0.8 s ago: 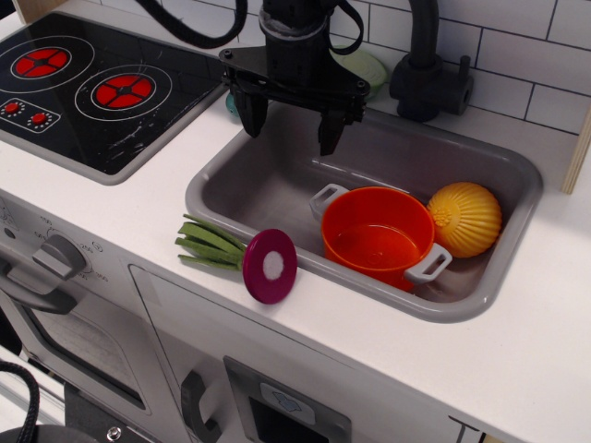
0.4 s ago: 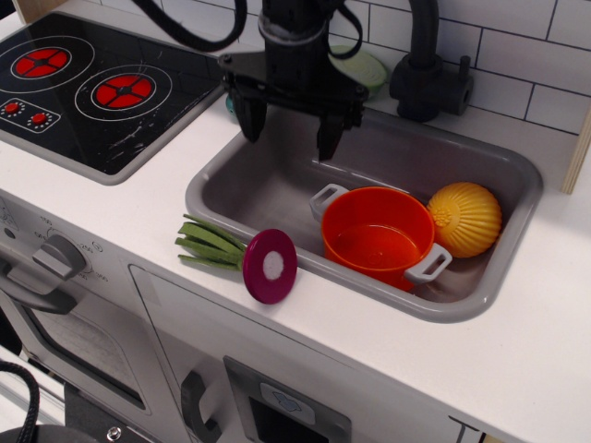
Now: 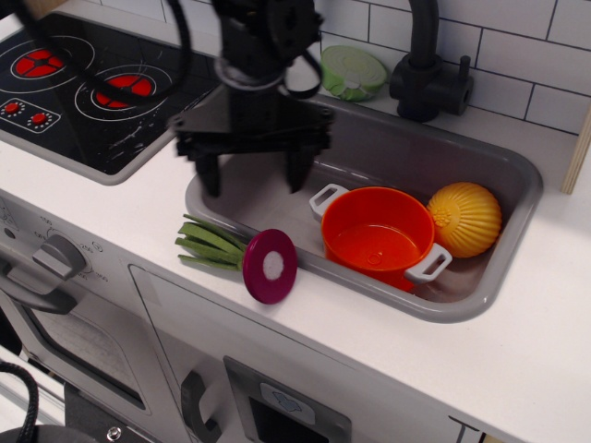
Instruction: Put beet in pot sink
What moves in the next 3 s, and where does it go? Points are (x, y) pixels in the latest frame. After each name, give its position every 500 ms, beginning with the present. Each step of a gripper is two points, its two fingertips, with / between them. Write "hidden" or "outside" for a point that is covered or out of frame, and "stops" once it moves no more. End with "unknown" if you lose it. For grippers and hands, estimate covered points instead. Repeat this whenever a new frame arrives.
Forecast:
purple toy beet with green leaves: (248, 258) (248, 258) (248, 262) (251, 263) (271, 195) (342, 178) (373, 205)
black robot gripper: (213, 196)/(295, 192) (189, 254)/(261, 226) (186, 285)/(238, 250) (215, 268)/(236, 249) (237, 195)/(253, 181) (305, 177)/(319, 163) (336, 197)/(350, 185)

